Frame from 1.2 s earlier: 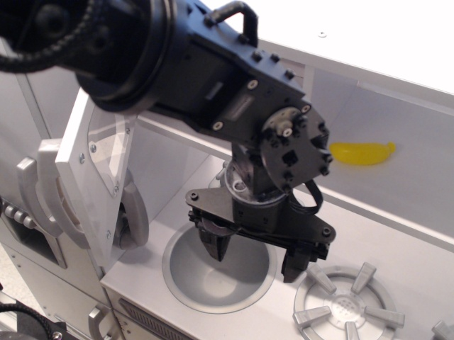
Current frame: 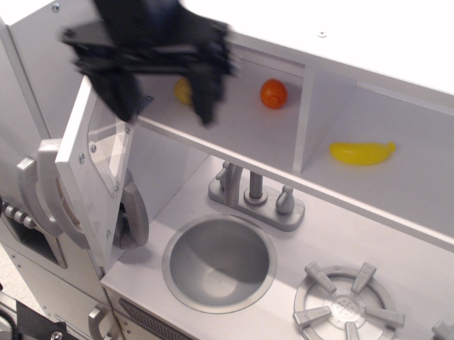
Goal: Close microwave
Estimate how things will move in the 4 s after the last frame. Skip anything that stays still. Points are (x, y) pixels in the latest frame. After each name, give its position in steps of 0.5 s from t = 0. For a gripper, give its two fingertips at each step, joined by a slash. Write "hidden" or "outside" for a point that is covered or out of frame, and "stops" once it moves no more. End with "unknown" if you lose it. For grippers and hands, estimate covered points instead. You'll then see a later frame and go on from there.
white microwave door: (92, 147) (92, 147) (95, 149) (143, 135) (192, 118) (200, 117) (209, 115) (211, 105) (211, 99)
black robot gripper: (128, 120)/(206, 124) (82, 114)/(154, 116) (66, 119)/(136, 121) (130, 120)/(202, 120) (173, 125)/(244, 124) (148, 161)/(215, 166) (123, 196)/(187, 207) (144, 158)/(203, 163) (156, 135)/(214, 137)

